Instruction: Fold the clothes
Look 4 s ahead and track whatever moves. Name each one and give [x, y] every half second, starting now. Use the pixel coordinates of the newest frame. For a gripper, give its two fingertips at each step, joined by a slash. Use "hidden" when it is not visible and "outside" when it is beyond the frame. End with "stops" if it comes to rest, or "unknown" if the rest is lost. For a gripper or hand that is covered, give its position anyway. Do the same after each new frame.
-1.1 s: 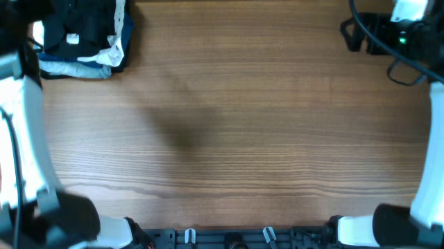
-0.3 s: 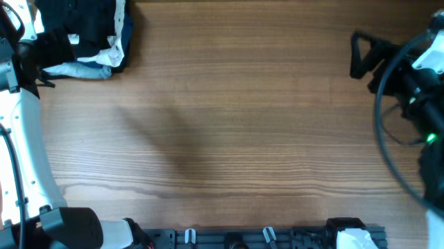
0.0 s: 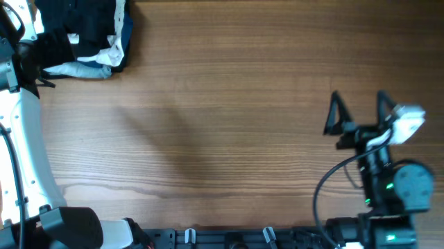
robot's left gripper: [19, 48]/[64, 40] [20, 48]/[64, 40] [19, 48]/[64, 40] [24, 32]/[78, 29] [68, 100]/[117, 100] [104, 117]/[145, 122] [115, 128]/[151, 130] [117, 131]/[152, 132] [117, 131]/[152, 132]
robot's right gripper: [332, 97]/[373, 96] [311, 128]/[344, 126] stops

